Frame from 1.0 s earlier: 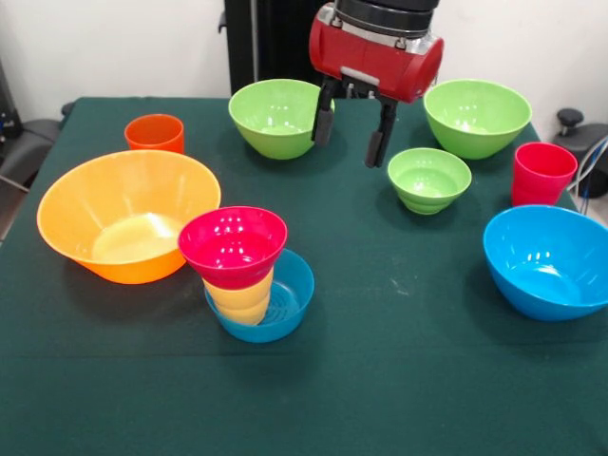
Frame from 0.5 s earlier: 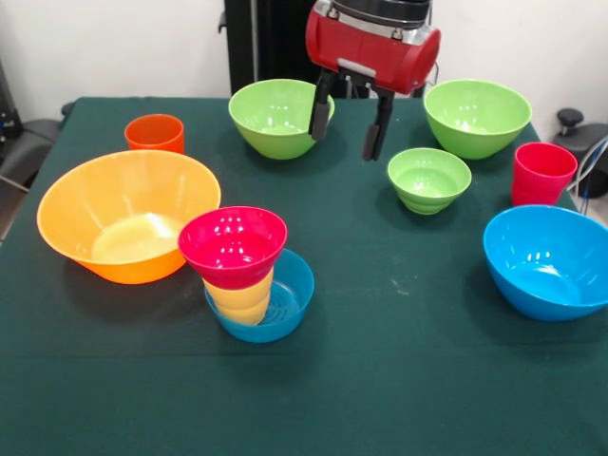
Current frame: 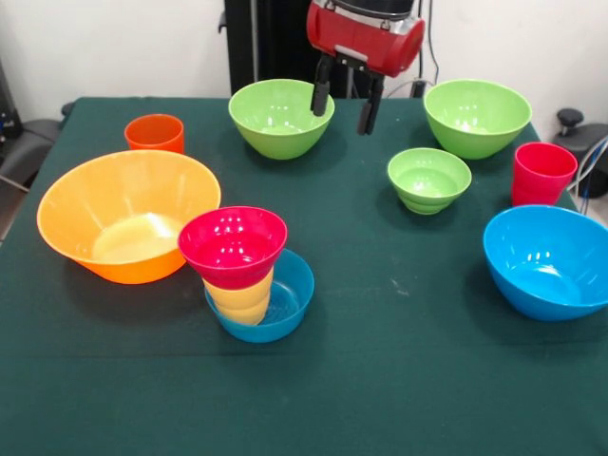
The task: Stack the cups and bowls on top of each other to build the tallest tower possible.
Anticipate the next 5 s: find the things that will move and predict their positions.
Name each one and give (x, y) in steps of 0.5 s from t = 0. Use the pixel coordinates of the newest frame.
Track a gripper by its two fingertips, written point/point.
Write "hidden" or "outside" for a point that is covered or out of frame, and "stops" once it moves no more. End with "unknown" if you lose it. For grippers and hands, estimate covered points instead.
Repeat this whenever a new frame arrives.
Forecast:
large green bowl: (281, 118) (281, 118) (281, 118) (281, 118) (282, 116) (285, 110) (289, 106) (278, 110) stops
gripper: (358, 131)/(324, 116) (343, 125)/(314, 111) (333, 127)/(306, 114) (327, 122)/(303, 109) (329, 114)/(306, 101) (326, 123)/(304, 111) (328, 137)/(305, 125) (331, 133)/(307, 121) (333, 108)/(310, 96) (327, 105)/(304, 92) (322, 115)/(298, 102)

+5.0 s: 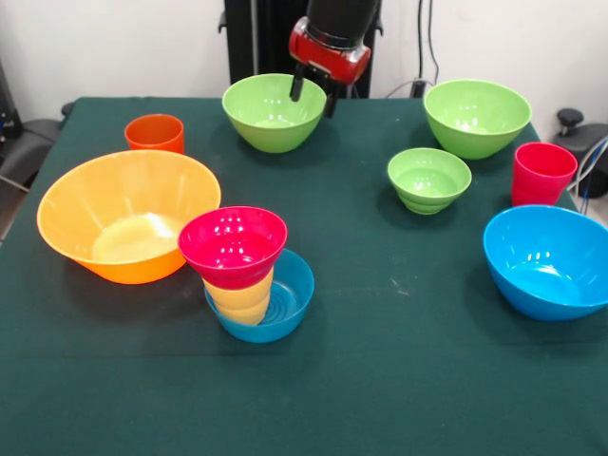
gripper: (322, 115)/(298, 102) (322, 120)/(298, 108) (314, 119)/(305, 114) (308, 120)/(308, 120) (309, 121)/(307, 120) (321, 124)/(297, 112) (323, 122)/(299, 110) (323, 128)/(300, 116) (322, 133)/(299, 121) (308, 130)/(308, 130) (308, 129)/(307, 129)

